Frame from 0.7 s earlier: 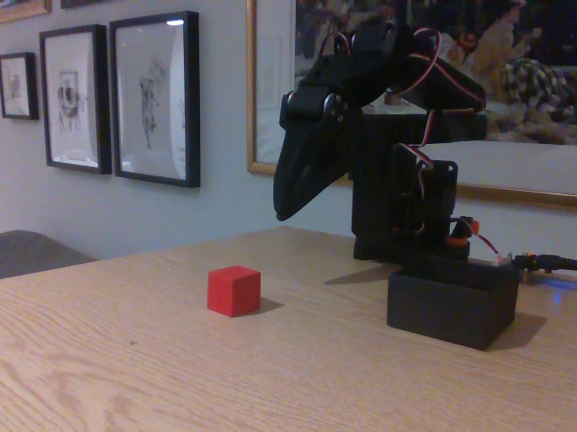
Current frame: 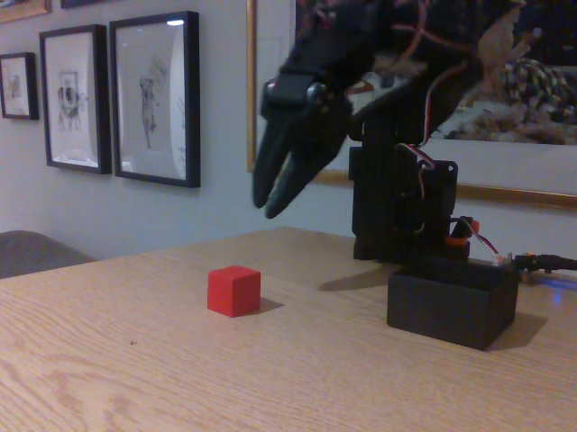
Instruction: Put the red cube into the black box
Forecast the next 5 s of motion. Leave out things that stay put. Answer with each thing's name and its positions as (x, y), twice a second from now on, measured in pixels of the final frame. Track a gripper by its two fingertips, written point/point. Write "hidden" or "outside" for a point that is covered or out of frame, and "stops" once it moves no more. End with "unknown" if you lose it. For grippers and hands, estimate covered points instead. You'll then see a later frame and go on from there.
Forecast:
red cube: (234, 291) (234, 291) (234, 291) (235, 290) (269, 244) (323, 166) (378, 213) (434, 260) (479, 298) stops
black robot gripper: (258, 206)/(270, 217) (211, 242)/(255, 248) (194, 281)/(252, 277) (208, 301)/(253, 289) (256, 256)/(282, 246) (323, 177)/(332, 173) (373, 209)/(376, 202) (423, 240)/(419, 231) (416, 243)/(415, 237) (272, 189)/(288, 197) (270, 213)/(276, 219)

